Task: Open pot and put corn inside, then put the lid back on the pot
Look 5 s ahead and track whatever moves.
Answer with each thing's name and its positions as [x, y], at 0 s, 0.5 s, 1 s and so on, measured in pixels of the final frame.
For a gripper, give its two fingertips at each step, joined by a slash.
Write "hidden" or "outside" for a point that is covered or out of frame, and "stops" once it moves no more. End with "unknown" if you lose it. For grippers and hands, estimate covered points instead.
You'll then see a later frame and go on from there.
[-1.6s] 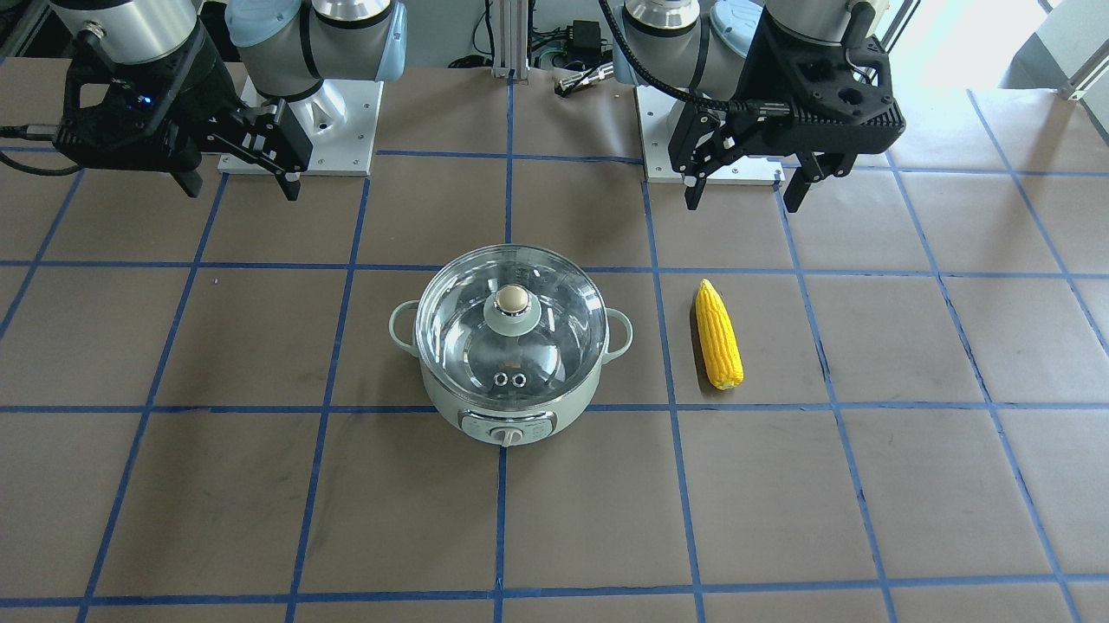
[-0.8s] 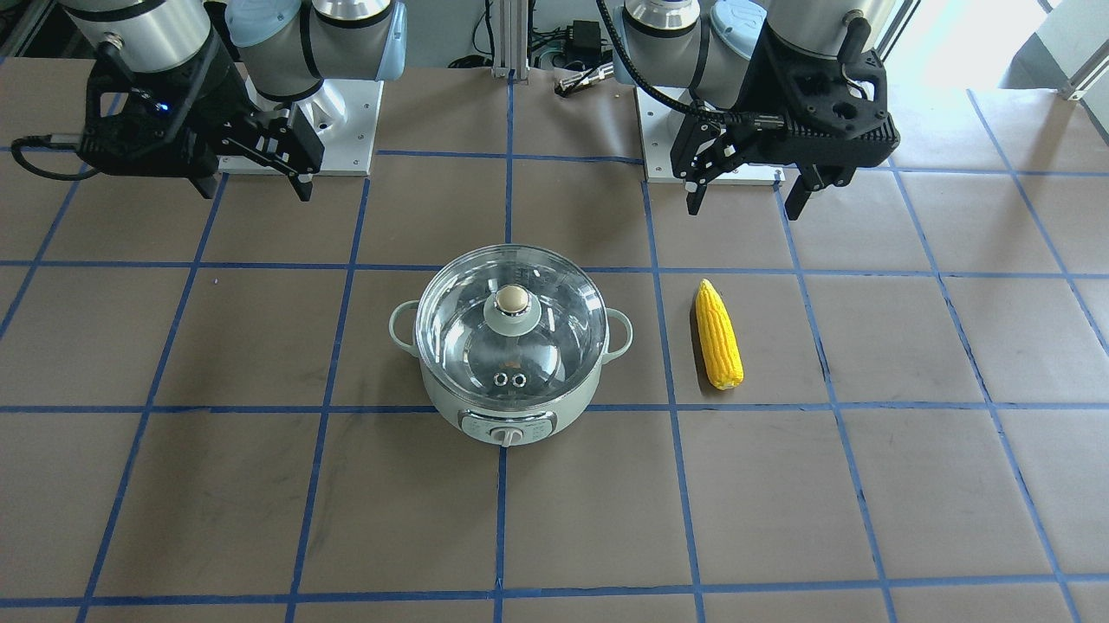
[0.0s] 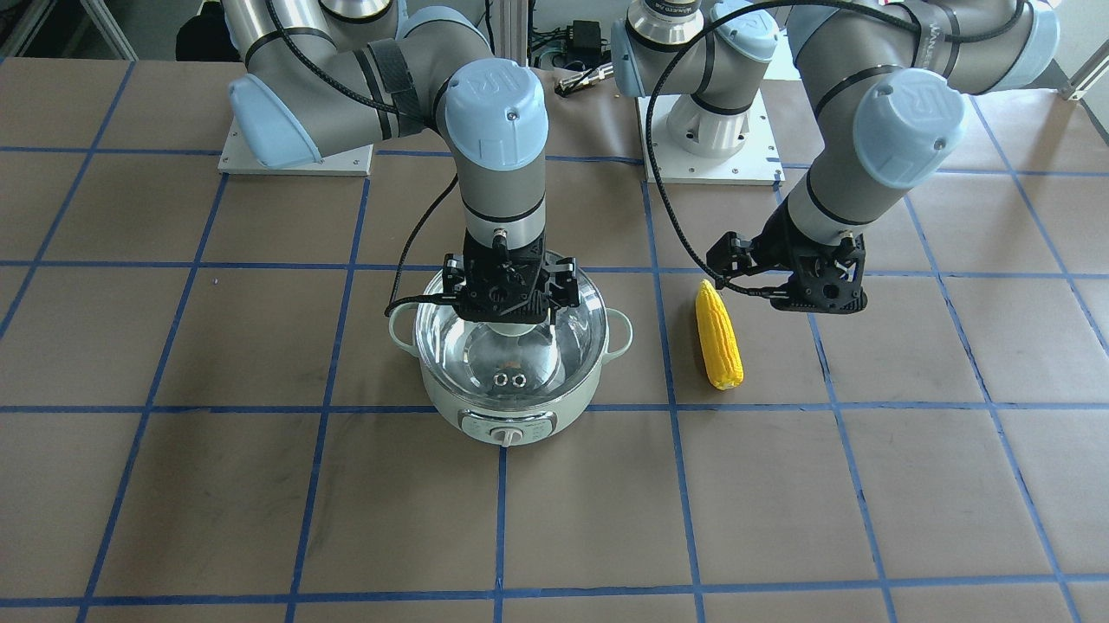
glass pot lid: [511, 320] [511, 320] [511, 320] [448, 286] [395, 259] [358, 242] [321, 225] [310, 220] stops
yellow corn cob: [717, 334] [717, 334] [717, 334] [717, 334] [720, 325] [724, 310] [728, 295] [673, 304] [592, 323] [548, 336] [538, 344]
robot's left gripper: [789, 286]/[722, 283] [767, 310]/[705, 307] [760, 341]/[700, 337] [750, 356]/[693, 353] [743, 358]/[690, 355] [734, 354]/[707, 352] [758, 331]/[730, 334] [679, 305]/[654, 308] [592, 326]/[565, 326] [550, 338]/[524, 336] [535, 347]/[510, 344]
robot's right gripper: [548, 326]/[477, 321] [535, 320]/[486, 316] [530, 313]/[492, 310] [474, 272]/[432, 268] [356, 210]/[310, 206] [335, 201]/[289, 197] stops

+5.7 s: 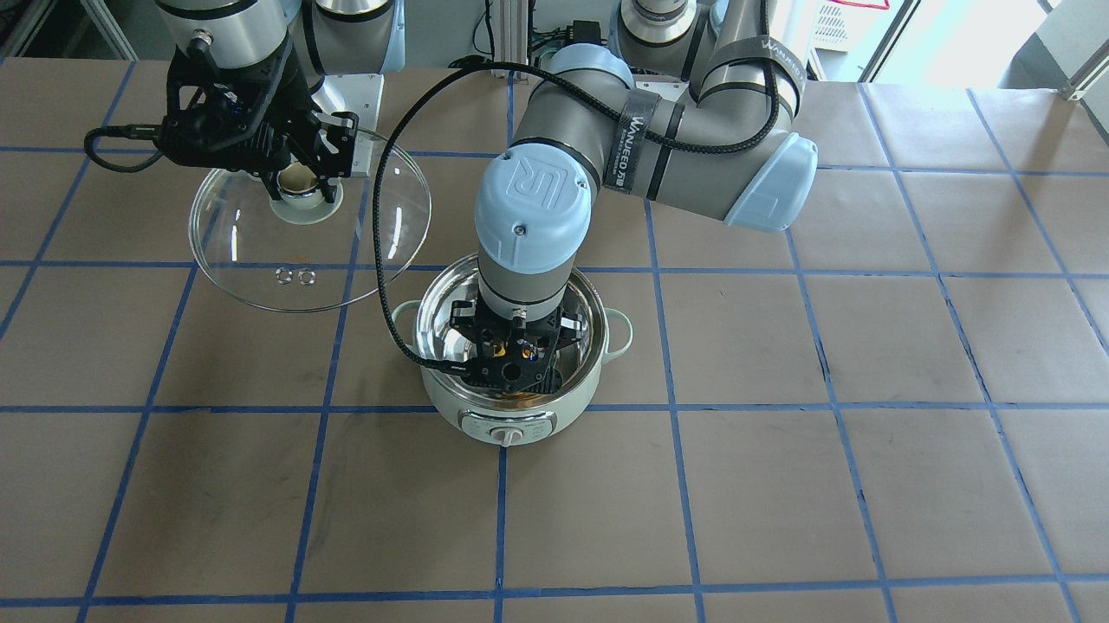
glass pot lid: [310, 220] [310, 220] [310, 220] [335, 236] [411, 284] [487, 331] [505, 332] stops
robot's left gripper: [532, 352]/[508, 349] [540, 361]/[503, 358] [556, 361]/[483, 358] [600, 359]/[524, 349] [730, 345]/[645, 334] [813, 308]/[721, 300] [830, 304]/[738, 299] stops
robot's right gripper: [332, 202]/[285, 198] [332, 202]/[285, 198] [332, 202]/[285, 199] [332, 203]/[285, 200] [376, 243]/[330, 240] [503, 317]/[461, 316] [525, 321]/[486, 321] [526, 316]/[488, 316] stops

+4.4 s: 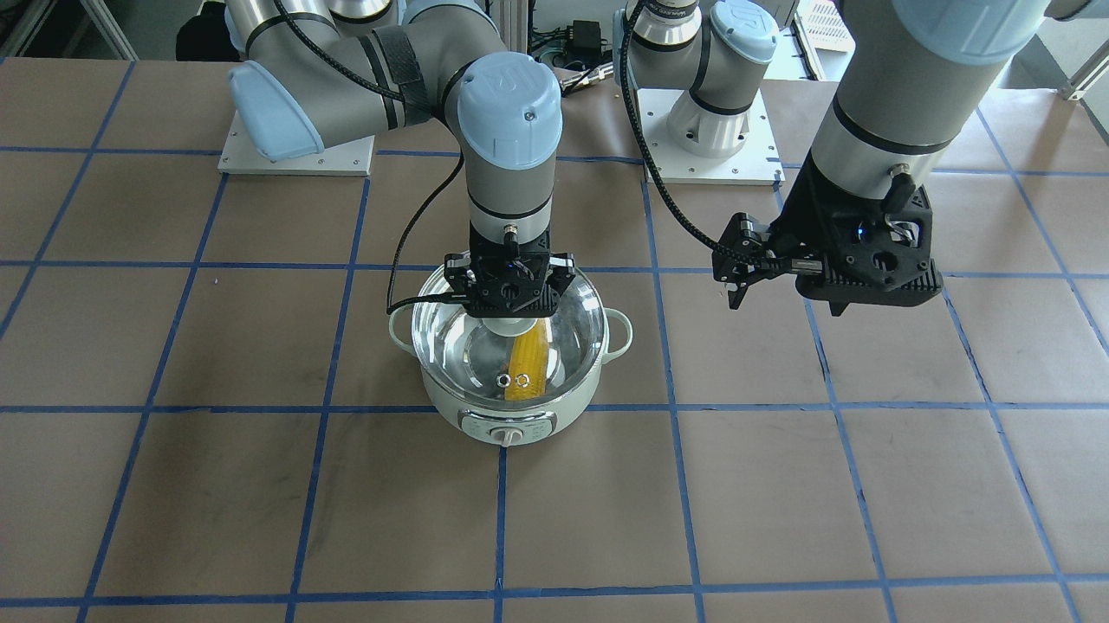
robot's right gripper: [529, 318]/[492, 317] [531, 317]/[494, 316] [530, 316]/[493, 316] [531, 319]/[493, 320] [529, 320]/[492, 320] [538, 315]/[471, 316] [513, 276]/[434, 278] [366, 203]/[272, 199] [321, 182]/[227, 183] stops

